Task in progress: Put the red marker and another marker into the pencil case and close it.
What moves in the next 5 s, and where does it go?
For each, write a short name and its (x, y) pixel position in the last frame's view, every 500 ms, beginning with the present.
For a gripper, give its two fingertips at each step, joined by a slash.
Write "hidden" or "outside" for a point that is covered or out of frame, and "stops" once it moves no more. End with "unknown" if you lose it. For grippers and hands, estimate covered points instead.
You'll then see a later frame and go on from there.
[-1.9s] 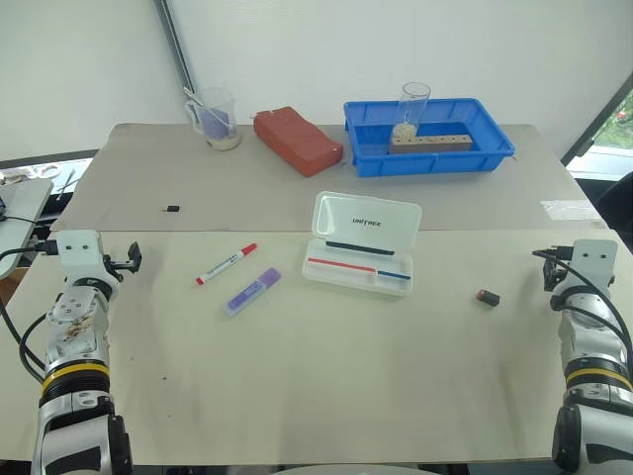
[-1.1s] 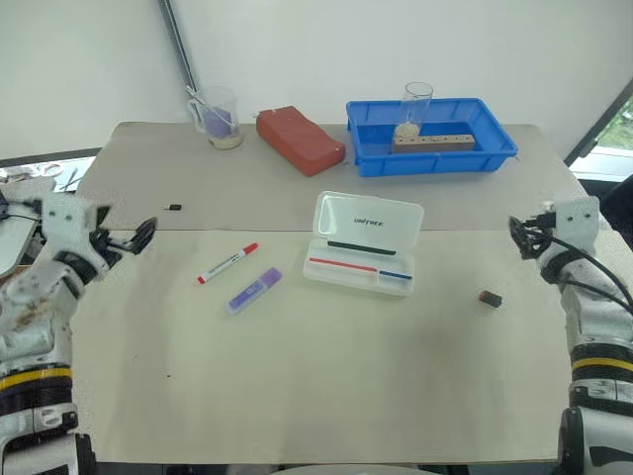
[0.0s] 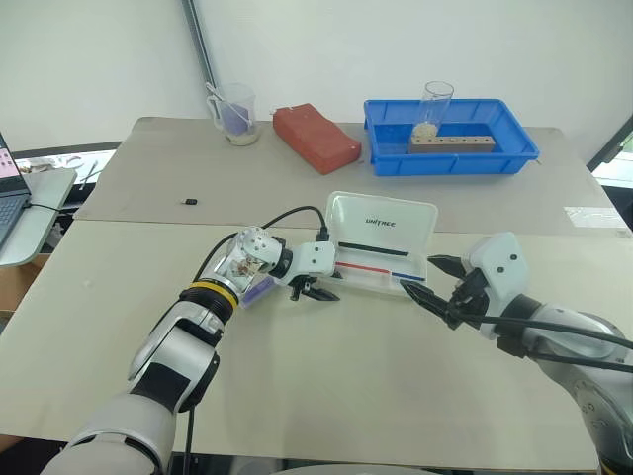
translucent white pencil case: (380, 243) (365, 262) (362, 276) stops
white marker with red cap: hidden (238, 259) (242, 257) (242, 257) (237, 259) (244, 256) (242, 256) (230, 228) (343, 260) (347, 272) (351, 285)
left gripper: (340, 299)/(343, 278) (338, 308)/(336, 299) (338, 327)/(336, 319) (334, 343)/(337, 303) (319, 255)/(303, 215) (246, 260)/(222, 237) (243, 264)/(233, 252) (229, 236)/(225, 230) (333, 267)/(330, 256) (336, 267)/(329, 241) (340, 266)/(329, 227)
right gripper: (400, 281)/(427, 258) (404, 279)/(431, 257) (397, 298)/(419, 272) (398, 296)/(419, 271) (383, 268)/(403, 238) (329, 263)/(346, 229) (331, 261)/(347, 228) (340, 261)/(358, 230) (394, 294)/(412, 266) (391, 294)/(410, 266) (388, 294)/(408, 265)

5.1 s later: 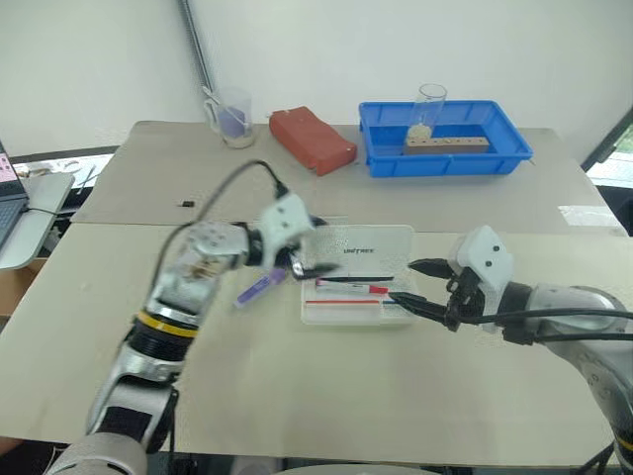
purple highlighter marker: (262, 287) (269, 284) (274, 257) (303, 272) (340, 293) (348, 303) (347, 313) (346, 313) (348, 315) stops
small black and red eraser: hidden (506, 309) hidden hidden hidden hidden hidden hidden (506, 306) (504, 310) (417, 290)
left gripper: (340, 266)/(328, 224) (275, 302)/(252, 275) (276, 272)/(263, 250) (301, 284)/(296, 264) (337, 304)/(334, 286) (345, 312)/(343, 293) (347, 321)/(348, 281) (347, 318)/(354, 262) (355, 322)/(366, 256) (356, 318)/(365, 252) (328, 345)/(341, 286)
right gripper: (388, 294)/(408, 265) (344, 286)/(358, 248) (371, 296)/(386, 262) (393, 303)/(409, 271) (405, 311)/(422, 280) (407, 309)/(424, 279) (426, 308)/(442, 280) (473, 310)/(490, 287) (492, 317)/(508, 296) (497, 314)/(502, 307) (411, 294)/(413, 287)

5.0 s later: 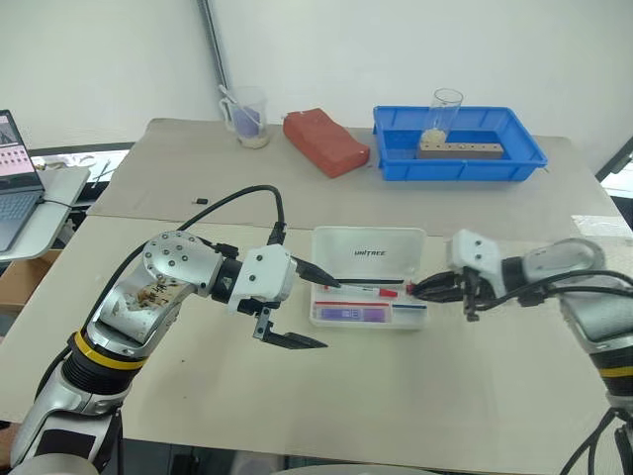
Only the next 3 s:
translucent white pencil case: (369, 278) (368, 278) (366, 277) (367, 277) (364, 277) (370, 301) (366, 302)
small black and red eraser: (417, 290) (409, 306) (406, 312) (405, 316) (402, 316) (405, 317) hidden
left gripper: (328, 345)/(341, 286) (318, 300)/(323, 257) (304, 242)/(300, 219) (293, 208)/(289, 205) (314, 233)/(311, 228) (327, 297)/(325, 293) (316, 294)/(315, 275)
right gripper: (411, 294)/(413, 287) (401, 293)/(410, 275) (394, 278)/(411, 245) (380, 257)/(407, 214) (378, 262)/(407, 220) (393, 305)/(413, 260) (409, 324)/(426, 280)

